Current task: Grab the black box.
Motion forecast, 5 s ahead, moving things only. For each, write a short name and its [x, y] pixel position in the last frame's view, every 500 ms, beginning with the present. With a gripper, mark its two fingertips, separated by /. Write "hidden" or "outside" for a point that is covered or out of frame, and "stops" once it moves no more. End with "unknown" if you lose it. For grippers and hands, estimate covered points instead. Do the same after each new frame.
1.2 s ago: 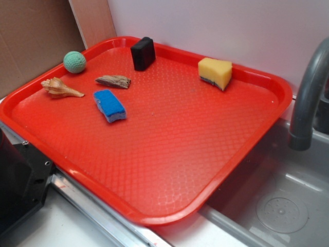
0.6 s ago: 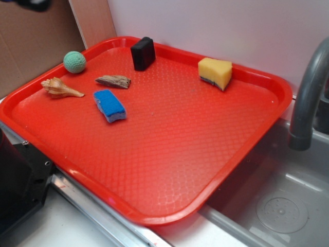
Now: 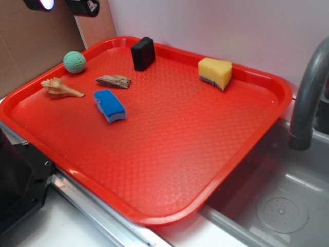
black box: [143, 54] [143, 54] [143, 54] [145, 52] [150, 50] stops
robot's right gripper: [56, 10]/[91, 14] [84, 29]/[115, 39] [104, 42]/[133, 48] [118, 51]/[144, 55] [132, 54]/[156, 58] [118, 44]/[142, 49] [110, 42]/[134, 45] [121, 29]/[146, 26] [132, 41]/[160, 37] [138, 48]/[166, 46] [141, 55]/[165, 54]

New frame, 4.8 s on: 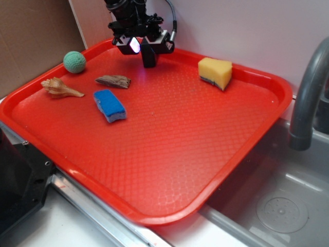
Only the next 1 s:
black box: [150, 51] [146, 51] [117, 43]
robot's right gripper: [141, 52]/[167, 51] [142, 58]/[160, 58] [116, 48]/[133, 50]

